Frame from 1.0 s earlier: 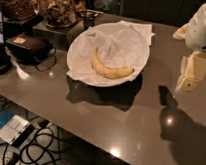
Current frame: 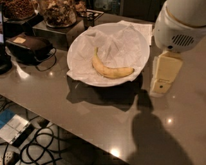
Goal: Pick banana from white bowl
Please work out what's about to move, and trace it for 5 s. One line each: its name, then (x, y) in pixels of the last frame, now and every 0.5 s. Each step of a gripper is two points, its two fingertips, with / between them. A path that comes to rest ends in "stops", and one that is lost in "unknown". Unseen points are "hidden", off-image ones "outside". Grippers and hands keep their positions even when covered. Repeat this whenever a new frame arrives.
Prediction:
robot gripper: (156, 95)/(154, 33) (145, 89)/(146, 30) (135, 83)/(138, 27) (123, 76)/(128, 25) (110, 69)/(116, 23) (106, 63)/(111, 26) (105, 62)/(110, 30) (105, 65)/(111, 36) (105, 68)/(110, 42) (106, 70)/(111, 46) (107, 72)/(112, 48)

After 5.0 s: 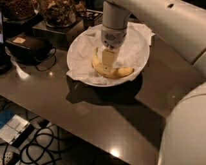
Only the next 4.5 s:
yellow banana: (109, 69) (109, 69) (109, 69) (109, 67) (108, 67) (105, 66) (101, 66) (99, 65) (97, 64) (93, 64)
robot gripper: (107, 72)/(112, 48) (108, 75)/(115, 52) (110, 78)/(117, 56) (113, 77)/(116, 64) (113, 77)/(115, 66) (110, 77)/(113, 65) (108, 77)/(110, 65) (106, 75)/(108, 63) (105, 75)/(107, 62) (102, 76)/(104, 62)

